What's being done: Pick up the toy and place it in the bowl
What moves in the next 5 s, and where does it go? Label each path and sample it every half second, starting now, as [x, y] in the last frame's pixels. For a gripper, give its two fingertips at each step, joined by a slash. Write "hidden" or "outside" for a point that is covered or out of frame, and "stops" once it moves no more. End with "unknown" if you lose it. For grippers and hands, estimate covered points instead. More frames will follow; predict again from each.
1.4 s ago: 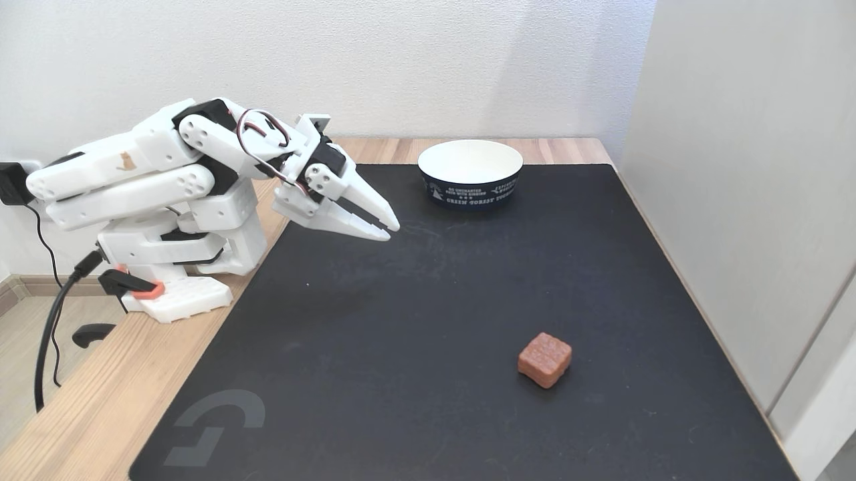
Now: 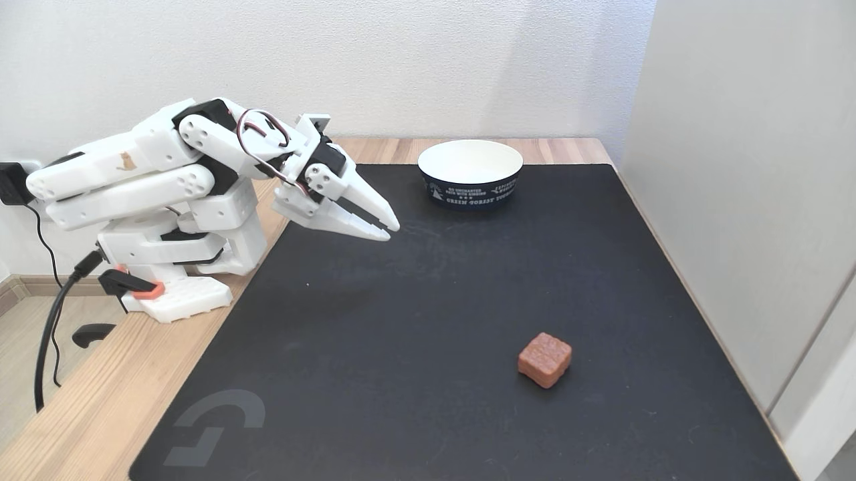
brown toy block: [544, 359] [544, 359] [544, 359] [544, 359] [544, 359] [544, 359] [544, 359] [544, 359] [544, 359] [552, 303] [566, 209]
gripper: [392, 236]/[393, 235] [393, 234]/[428, 188] [373, 224]/[412, 183] [399, 230]/[460, 220] [461, 293]/[535, 317] [502, 345]/[581, 375] [505, 363]/[575, 406] [523, 354]/[594, 388] [518, 359]/[587, 394] [517, 360]/[532, 368] [526, 353]/[535, 357]

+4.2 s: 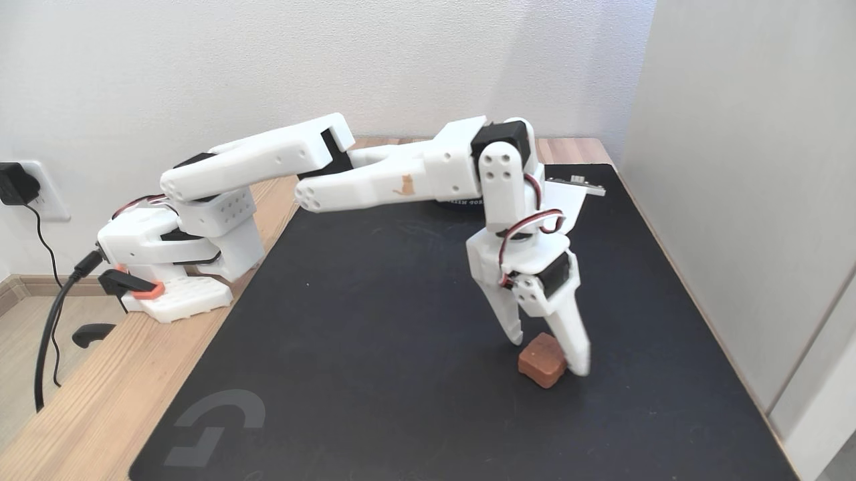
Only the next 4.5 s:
brown toy block: [544, 359] [558, 265] [571, 171] [577, 82] [516, 96] [472, 141] hidden hidden hidden hidden
gripper: [517, 361]/[548, 377] [517, 360]/[528, 365] [559, 299]/[568, 301] [571, 84]/[579, 79] [497, 95]/[502, 91] [469, 145]/[473, 143] [460, 154]/[472, 148] [485, 113]/[494, 100] [416, 212]/[416, 212] [386, 252]/[386, 252]

